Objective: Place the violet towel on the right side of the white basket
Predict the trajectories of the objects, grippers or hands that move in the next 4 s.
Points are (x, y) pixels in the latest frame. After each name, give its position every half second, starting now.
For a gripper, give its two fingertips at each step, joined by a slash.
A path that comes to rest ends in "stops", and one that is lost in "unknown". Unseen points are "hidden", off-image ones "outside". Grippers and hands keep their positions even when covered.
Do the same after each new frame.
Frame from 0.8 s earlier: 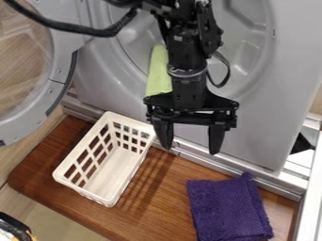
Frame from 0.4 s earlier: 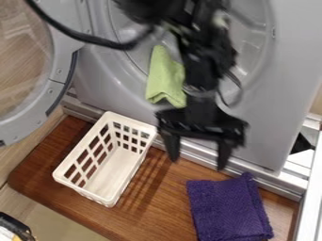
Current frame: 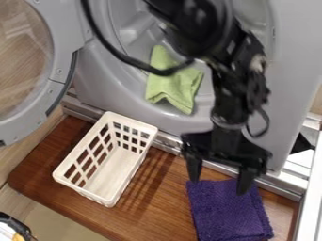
violet towel: (227, 210) (228, 211) (229, 211) (229, 211) (228, 210) (209, 199) (168, 189) (153, 191) (150, 193)
white plastic basket: (105, 158) (105, 158) (105, 158) (105, 158) (105, 158) (105, 158) (99, 158) (87, 158) (84, 158)
black robot gripper: (194, 183)/(241, 195) (204, 193)/(248, 206) (214, 203)/(254, 217) (218, 208)/(257, 222) (217, 208)/(254, 221) (198, 197)/(234, 207) (155, 185)/(189, 191) (142, 188)/(175, 195) (139, 190)/(172, 197)

